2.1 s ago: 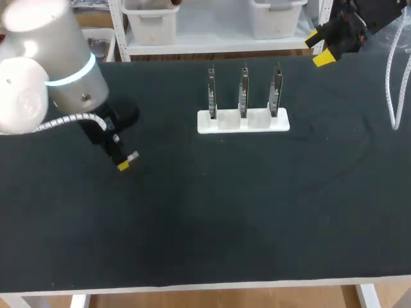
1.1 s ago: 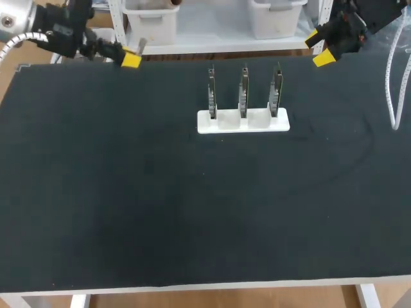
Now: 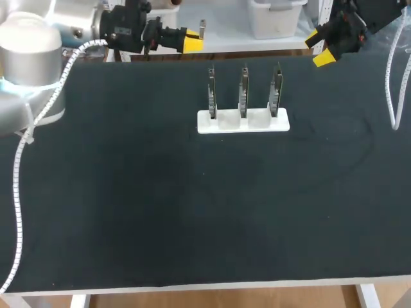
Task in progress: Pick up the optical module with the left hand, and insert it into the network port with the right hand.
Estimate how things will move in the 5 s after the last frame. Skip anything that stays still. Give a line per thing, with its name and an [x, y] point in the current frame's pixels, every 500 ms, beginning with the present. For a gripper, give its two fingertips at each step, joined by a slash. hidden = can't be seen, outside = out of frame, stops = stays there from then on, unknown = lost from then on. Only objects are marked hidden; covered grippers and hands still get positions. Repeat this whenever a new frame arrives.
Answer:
silver optical module: [202, 30] [209, 31] [215, 32] [225, 28] [247, 28] [259, 27] [266, 25] [268, 24] [275, 27] [280, 31] [281, 33]
robot's left gripper: [202, 41]/[202, 44] [201, 41]/[200, 43] [211, 45]/[210, 48] [223, 39]/[223, 42] [246, 38]/[245, 41] [265, 39]/[265, 42] [263, 35]/[263, 38] [267, 36]/[268, 39] [273, 38]/[274, 41] [279, 41]/[280, 44] [280, 42]/[281, 45]

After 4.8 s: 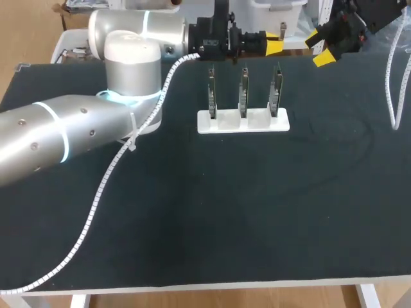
robot's right gripper: [315, 62]/[306, 46] [315, 62]/[306, 46] [315, 62]/[306, 46] [315, 62]/[306, 46] [315, 62]/[306, 46] [315, 62]/[306, 46] [315, 62]/[306, 46] [315, 62]/[306, 46] [315, 62]/[306, 46] [309, 57]/[301, 40] [304, 50]/[297, 31]

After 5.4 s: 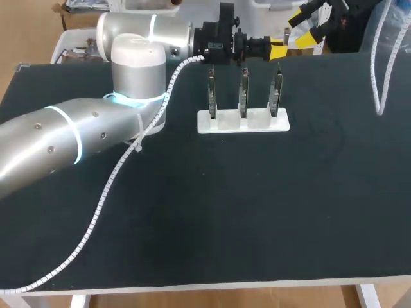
robot's left gripper: [285, 48]/[285, 50] [285, 48]/[285, 50] [285, 48]/[285, 50] [285, 48]/[285, 50] [285, 48]/[285, 50] [285, 48]/[285, 50] [285, 48]/[285, 50] [285, 47]/[285, 50] [284, 41]/[287, 58] [275, 37]/[279, 57] [252, 37]/[256, 56]
robot's right gripper: [296, 44]/[290, 25] [294, 43]/[287, 25] [292, 41]/[284, 23] [289, 42]/[281, 24] [289, 43]/[280, 24] [288, 42]/[280, 24] [285, 36]/[282, 29] stops

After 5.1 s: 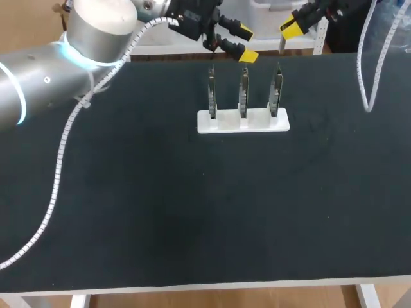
silver optical module: [283, 40] [281, 41] [282, 41] [283, 43] [283, 46] [284, 49] [283, 52] [283, 55] [282, 59] stops
robot's left gripper: [251, 38]/[255, 57] [251, 47]/[256, 67] [248, 49]/[254, 69] stops
robot's right gripper: [283, 34]/[282, 31] [282, 35]/[280, 32] [283, 35]/[281, 32] [283, 35]/[281, 32] [283, 36]/[282, 33] [283, 41]/[281, 38] [283, 46]/[282, 43] [282, 49]/[281, 46] [284, 54]/[282, 51] stops

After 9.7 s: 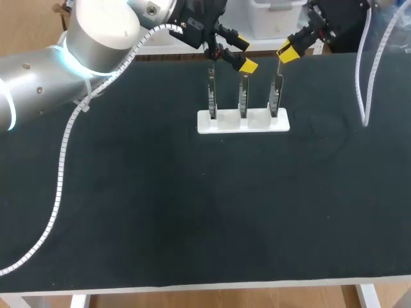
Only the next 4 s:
silver optical module: [280, 64] [279, 64] [279, 65] [279, 66] [279, 68] [278, 71] stops
robot's right gripper: [281, 58]/[280, 56] [280, 59]/[278, 56] [280, 60]/[279, 58] [280, 62]/[278, 59] [280, 63]/[278, 60] [280, 65]/[278, 61] [284, 71]/[275, 54] [285, 62]/[280, 50] [280, 58]/[280, 57]

